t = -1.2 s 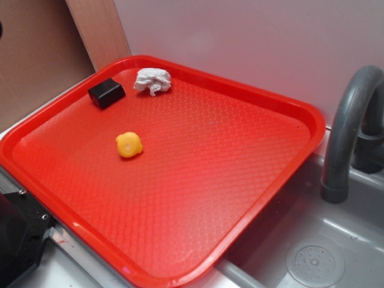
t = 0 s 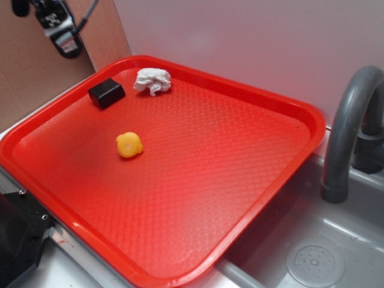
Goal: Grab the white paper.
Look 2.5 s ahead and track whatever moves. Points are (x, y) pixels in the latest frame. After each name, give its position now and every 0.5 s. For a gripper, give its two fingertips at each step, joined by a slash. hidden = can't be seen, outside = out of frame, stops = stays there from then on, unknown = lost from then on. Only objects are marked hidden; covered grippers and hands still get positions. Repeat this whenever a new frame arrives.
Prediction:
crumpled white paper: (152, 81) (152, 81) (152, 81) (160, 81) (129, 57) (96, 33)
robot's right gripper: (74, 10)/(87, 27) (105, 34)/(117, 55) (125, 48)/(138, 68) (149, 67)/(154, 85) (147, 67)/(151, 76) (79, 13)/(90, 19)

